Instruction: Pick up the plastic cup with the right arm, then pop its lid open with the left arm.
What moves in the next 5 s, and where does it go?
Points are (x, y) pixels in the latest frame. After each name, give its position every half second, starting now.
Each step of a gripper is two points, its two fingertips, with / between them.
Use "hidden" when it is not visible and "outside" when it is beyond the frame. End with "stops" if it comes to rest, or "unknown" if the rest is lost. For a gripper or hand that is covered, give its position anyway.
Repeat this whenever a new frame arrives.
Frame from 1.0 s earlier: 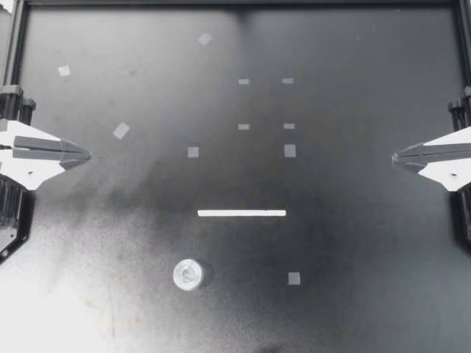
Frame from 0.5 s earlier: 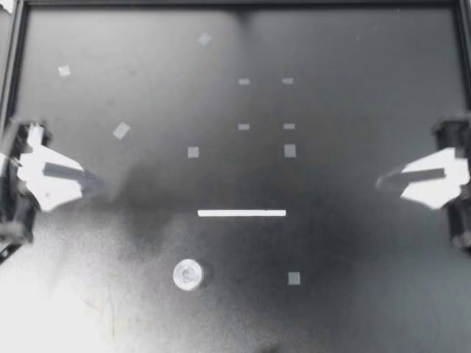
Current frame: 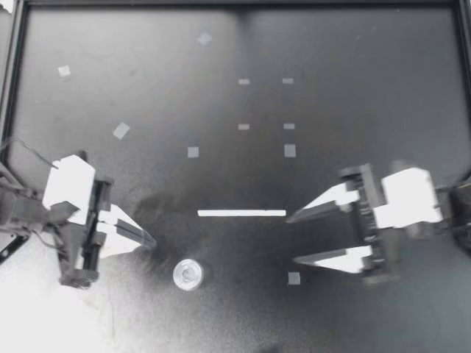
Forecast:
clear plastic cup: (188, 275) (188, 275) (188, 275) (188, 275) (189, 275) (191, 276) (192, 278) (192, 277) (193, 276) (220, 267) (228, 262)
clear plastic lid: (188, 274) (188, 274) (188, 274) (188, 274) (188, 275) (188, 277) (186, 278) (184, 278) (186, 277) (216, 268) (226, 262)
robot's left gripper: (146, 241)/(146, 241) (168, 274)/(168, 274) (173, 275)/(173, 275) (173, 275)/(173, 275) (175, 275)/(175, 275) (176, 275)/(176, 275) (176, 275)/(176, 275) (176, 275)/(176, 275) (176, 275)/(176, 275) (162, 256)/(162, 257) (197, 239)/(185, 242)
robot's right gripper: (308, 260)/(298, 212) (244, 291)/(237, 249) (223, 300)/(219, 259) (209, 293)/(207, 253) (208, 291)/(206, 251) (202, 292)/(200, 252) (201, 293)/(200, 253) (199, 290)/(197, 258) (199, 283)/(198, 266) (233, 276)/(230, 259) (238, 273)/(233, 254)

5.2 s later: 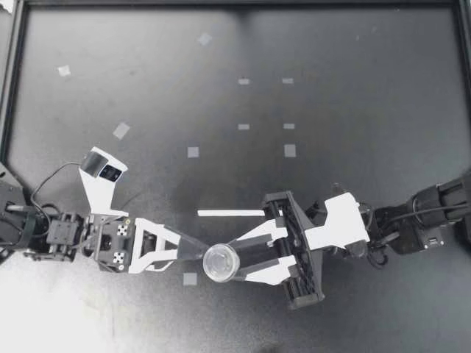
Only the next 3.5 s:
clear plastic cup: (222, 263) (223, 260) (232, 251) (241, 246) (247, 249) stops
clear plastic lid: (220, 263) (216, 268) (198, 279) (187, 284) stops
robot's left gripper: (203, 249)/(187, 248) (196, 254)/(180, 255) (185, 237)/(167, 257) (176, 216)/(165, 278) (187, 222)/(176, 285) stops
robot's right gripper: (234, 272)/(229, 253) (232, 269)/(227, 251) (243, 265)/(240, 248) (272, 261)/(264, 242) (260, 265)/(254, 246) stops

